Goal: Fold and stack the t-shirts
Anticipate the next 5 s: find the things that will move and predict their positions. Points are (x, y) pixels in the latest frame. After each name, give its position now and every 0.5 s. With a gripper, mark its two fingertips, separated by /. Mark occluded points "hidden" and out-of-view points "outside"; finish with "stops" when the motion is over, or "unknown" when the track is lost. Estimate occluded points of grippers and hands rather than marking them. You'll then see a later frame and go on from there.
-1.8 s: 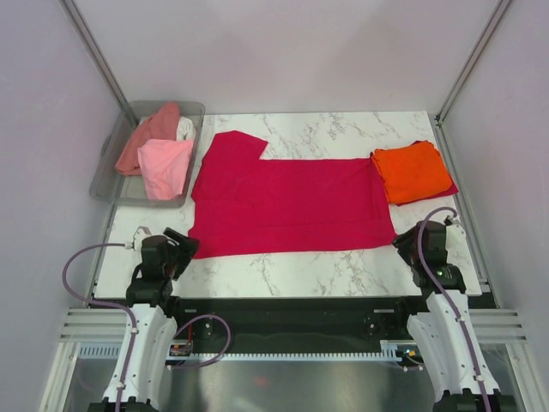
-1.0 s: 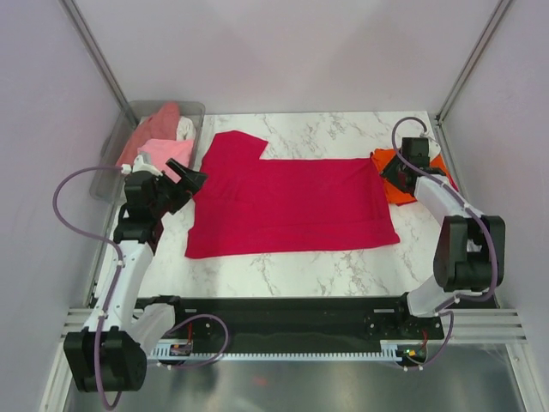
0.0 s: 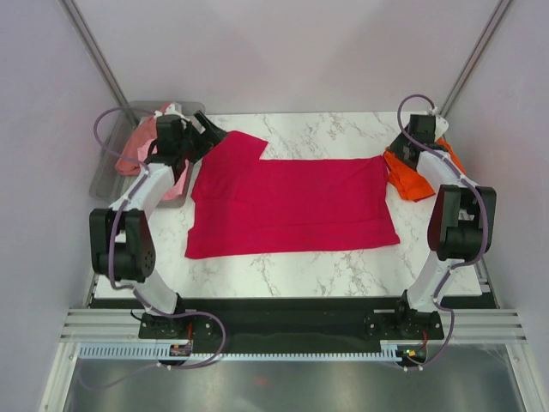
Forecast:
robot's left gripper: (209, 149)/(227, 134) (221, 136)/(238, 122) (218, 134)/(237, 121) (214, 138)/(234, 126) (213, 134)/(231, 123) (214, 137)/(233, 129) (215, 146)/(234, 139) (224, 147)/(224, 147) (226, 150)/(226, 150) (221, 139)/(221, 139) (217, 143)/(217, 143)
robot's right gripper: (395, 151)/(408, 161) (374, 140)/(385, 146) (376, 152)/(386, 155) (373, 155)/(373, 155) (368, 156)/(368, 156) (366, 155)/(366, 155) (363, 153)/(363, 153) (365, 154)/(365, 154) (370, 153)/(370, 153) (376, 153)/(376, 153) (388, 153)/(388, 153)

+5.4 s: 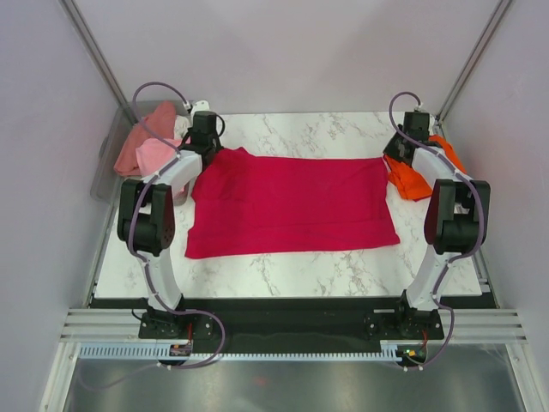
crimson t-shirt: (288, 203) (288, 203) (288, 203) (288, 203) (288, 203) (289, 204) (289, 205) (290, 209) (291, 214) (293, 219) (293, 219)
robot's left gripper: (211, 143)/(211, 143) (211, 139)/(211, 139) (212, 141)/(212, 141) (212, 142)/(212, 142) (212, 142)/(212, 142) (208, 146)/(208, 146) (203, 152)/(203, 152) (206, 159)/(206, 159) (202, 169)/(202, 169) (198, 205)/(209, 203) (200, 206)/(226, 199)
robot's right gripper: (389, 153)/(389, 153) (377, 155)/(385, 159) (374, 155)/(383, 159) (376, 156)/(376, 156) (378, 162)/(378, 162) (383, 161)/(383, 161) (385, 165)/(385, 165) (386, 170)/(386, 170) (388, 178)/(388, 178) (387, 202)/(398, 209) (331, 188)/(342, 192)

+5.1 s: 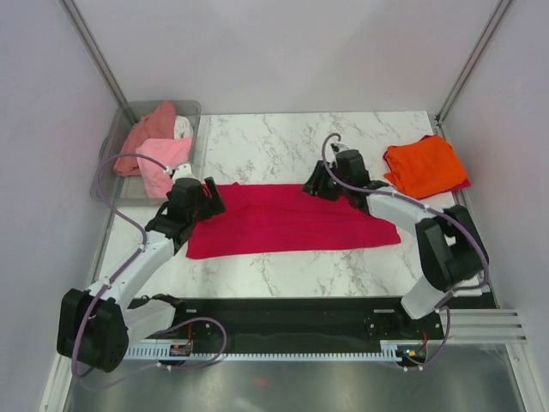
robot's left gripper: (197, 208)/(221, 200) (198, 212)/(219, 201) (197, 211)/(218, 199) (199, 210)/(220, 198) (204, 188)/(224, 176) (208, 187)/(227, 176) (209, 188)/(228, 177) (218, 182)/(226, 179) (222, 191)/(224, 190) stops
robot's right gripper: (303, 189)/(313, 192) (254, 185)/(262, 187) (247, 200)/(252, 201) (249, 207)/(254, 208) (240, 199)/(248, 201) (239, 199)/(243, 200) (242, 204)/(243, 204) (241, 203)/(242, 203) (241, 203)/(242, 203) (247, 219)/(249, 219) (255, 234)/(263, 234)

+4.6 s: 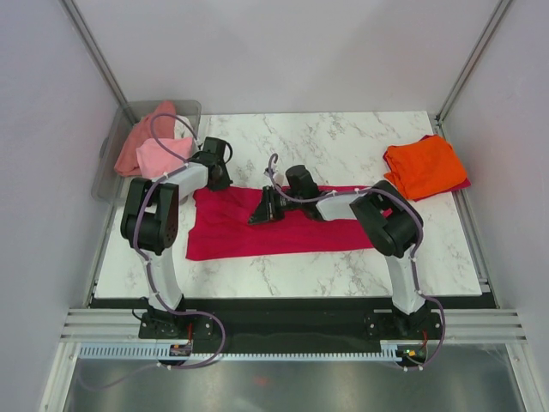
robot's left gripper: (223, 188)/(225, 187) (222, 187)/(224, 187) (222, 187)/(224, 186) (222, 187)/(224, 186) (222, 187)/(224, 186) (222, 187)/(223, 187) (223, 187)/(223, 186) (223, 186)/(223, 186) (222, 186)/(223, 186) (220, 190)/(225, 188) (224, 197)/(249, 192)
robot's right gripper: (250, 223)/(251, 223) (251, 228)/(259, 227) (230, 203)/(238, 203) (220, 201)/(227, 202) (228, 234)/(234, 233) (217, 213)/(227, 211) (217, 198)/(229, 198) (214, 217)/(221, 218) (223, 251)/(226, 250) (245, 236)/(253, 234) (270, 231)/(279, 231)

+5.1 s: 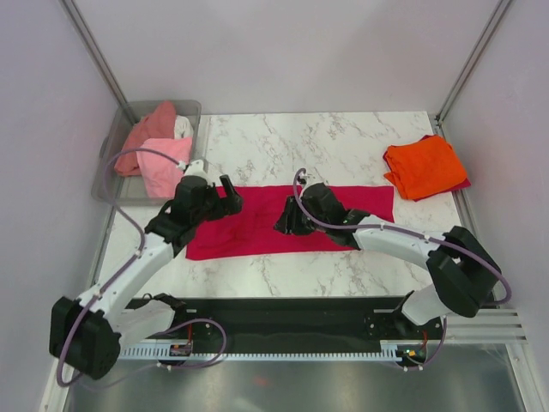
crimson t-shirt: (292, 220) (292, 220) (292, 220) (292, 219) (292, 218) (293, 218) (293, 218) (293, 218) (293, 218) (293, 216) (308, 196)
robot's left gripper: (216, 205)/(242, 199) (204, 228)/(227, 218) (208, 235)/(224, 225) (208, 240)/(219, 231) (209, 238)/(218, 230) (207, 239)/(216, 230) (203, 232)/(217, 221) (203, 234)/(222, 223) stops
robot's right gripper: (275, 227)/(284, 227) (265, 234)/(274, 236) (250, 236)/(257, 238) (247, 235)/(250, 236) (260, 233)/(261, 233) (274, 229)/(280, 230) (276, 191)/(283, 190) (262, 172)/(276, 170) (252, 181)/(262, 180) (248, 192)/(250, 192) (285, 147)/(285, 147)

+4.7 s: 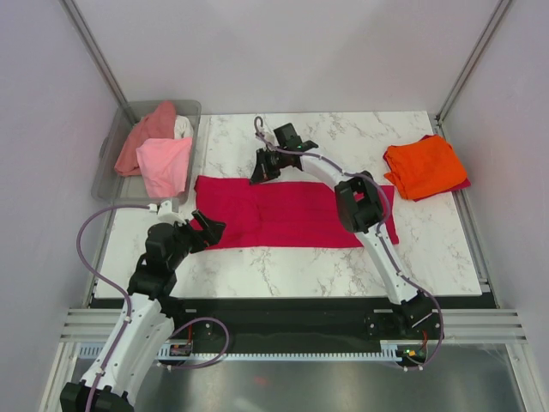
crimson t-shirt: (293, 215) (321, 180) (327, 173) (327, 173) (327, 173) (327, 173) (326, 174) (318, 180) (293, 199) stops
robot's left gripper: (202, 231)/(223, 224) (202, 235)/(224, 227) (202, 234)/(224, 226) (201, 234)/(223, 226) (201, 234)/(223, 227) (201, 235)/(223, 227) (201, 235)/(223, 228) (201, 236)/(223, 228) (201, 235)/(223, 227) (210, 237)/(231, 231) (238, 260)/(253, 256)
robot's right gripper: (252, 183)/(252, 183) (316, 120)/(325, 128) (326, 120)/(342, 124) (339, 184)/(353, 183) (352, 210)/(364, 210) (345, 226)/(355, 225) (344, 235)/(354, 234) (342, 235)/(342, 235) (242, 265)/(256, 260) (294, 237)/(317, 237) (321, 262)/(333, 264)

